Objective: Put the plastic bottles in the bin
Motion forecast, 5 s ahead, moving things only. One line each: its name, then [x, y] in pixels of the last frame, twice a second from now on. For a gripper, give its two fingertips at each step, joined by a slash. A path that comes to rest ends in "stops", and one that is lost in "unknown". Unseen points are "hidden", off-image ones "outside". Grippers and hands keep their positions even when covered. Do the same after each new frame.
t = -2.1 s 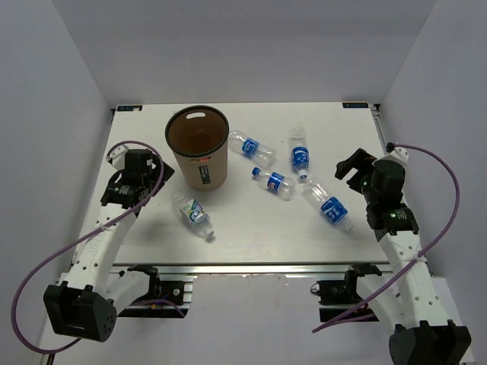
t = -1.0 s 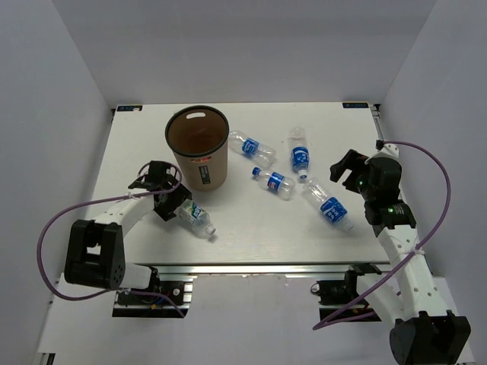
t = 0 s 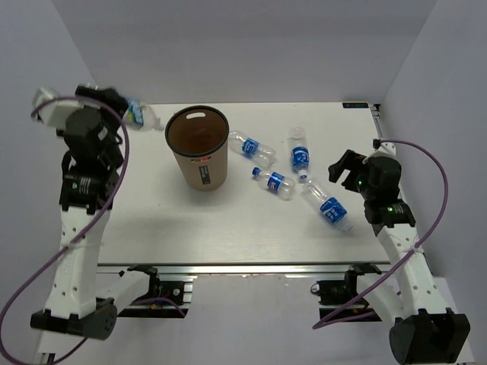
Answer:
clear bottle with green-blue label: [132, 113] [186, 114] [210, 143] stops
small bottle with blue cap: [274, 182] [274, 182] [274, 182] [271, 181] [265, 179] [247, 152] [208, 103] [187, 146] stops
large clear bottle with blue label: [328, 205] [328, 206] [327, 206] [328, 206] [328, 206] [327, 207] [327, 206] [327, 206] [327, 206] [327, 206] [310, 193]
robot's left gripper: [100, 111]/[115, 88] [170, 93]/[191, 85] [156, 93]/[181, 82] [146, 147]/[167, 132] [140, 182]/[159, 164] [140, 183]/[158, 164] [142, 186]/[160, 167] [143, 188]/[161, 169] [143, 189]/[161, 170] stops
robot's right gripper: [330, 167]/[352, 173] [295, 179]/[314, 174] [274, 181]/[291, 172] [270, 185]/[284, 178] [264, 184]/[277, 178] [270, 163]/[284, 156] [215, 112]/[228, 101] [195, 126]/[212, 113] [265, 142]/[287, 136] [304, 189]/[326, 184] [299, 190]/[314, 185]

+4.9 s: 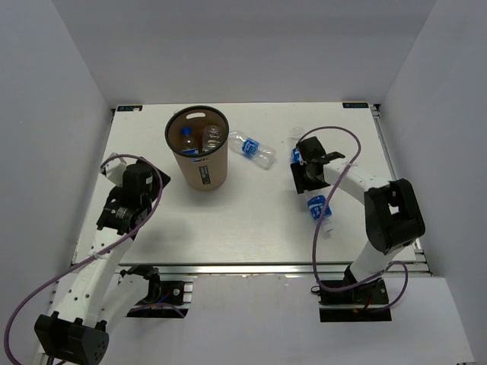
large clear bottle with blue label: [317, 203] [253, 111] [195, 96] [190, 139] [187, 140] stops
clear bottle with blue label: [300, 154] [300, 154] [300, 154] [300, 154] [300, 154] [301, 155] [305, 155] [257, 94] [224, 115] [201, 135] [200, 132]
robot's left gripper: [144, 193]/[162, 174] [149, 191]/[166, 172] [149, 193]/[166, 174] [148, 193]/[166, 174] [150, 194]/[167, 175] [145, 199]/[163, 179] [142, 200]/[160, 180] [146, 197]/[163, 177] [145, 195]/[163, 176] [143, 194]/[162, 175] [165, 194]/[184, 179]
robot's right gripper: [301, 191]/[317, 187] [246, 98]/[259, 86] [173, 99]/[182, 85] [173, 129]/[185, 108] [272, 92]/[295, 88] [286, 136]/[306, 134] [295, 144]/[310, 143] [242, 73]/[257, 65] [173, 97]/[184, 83] [173, 118]/[188, 97] [262, 85]/[287, 77]

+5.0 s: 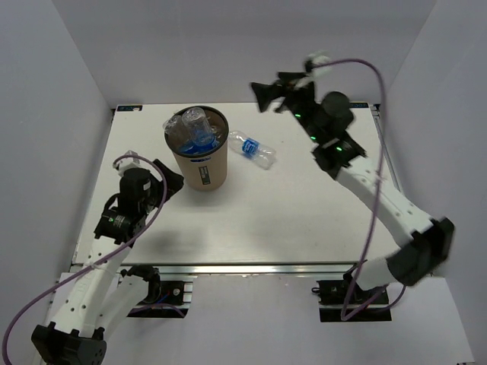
large clear bottle with blue label: [184, 141] [184, 141] [184, 141] [184, 141] [181, 141] [180, 141] [180, 141] [182, 142] [181, 145] [181, 149] [184, 151]
clear bottle with blue label: [250, 148] [250, 148] [250, 149] [250, 150] [246, 150] [245, 144] hidden [177, 41] [171, 84] [169, 107] [173, 120]
tan bin with black rim: [199, 148] [199, 148] [198, 148] [198, 148] [195, 148] [194, 148] [194, 148] [194, 149] [193, 151] [191, 156] [195, 156]
robot's left gripper: [162, 192]/[182, 177] [216, 215]/[241, 213] [274, 169]/[285, 192] [262, 144]/[266, 165] [256, 142]/[259, 162] [259, 137]/[263, 148] [272, 70]/[286, 79] [160, 22]/[179, 16] [164, 86]/[178, 78] [160, 102]/[175, 93] [166, 114]/[182, 105]
robot's right gripper: [251, 83]/[276, 74] [306, 131]/[331, 131] [340, 149]/[363, 157] [331, 160]/[352, 166] [333, 159]/[355, 164] [334, 159]/[356, 164] [334, 159]/[356, 163] [330, 161]/[351, 164] stops

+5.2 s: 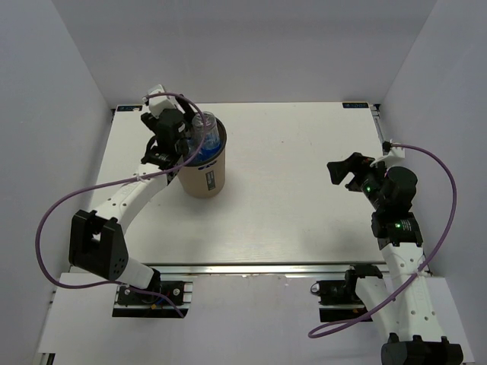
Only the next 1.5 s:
robot's left gripper: [164, 118]/[187, 107] [160, 103]/[186, 92] [129, 110]/[153, 93] [90, 163]/[104, 138]

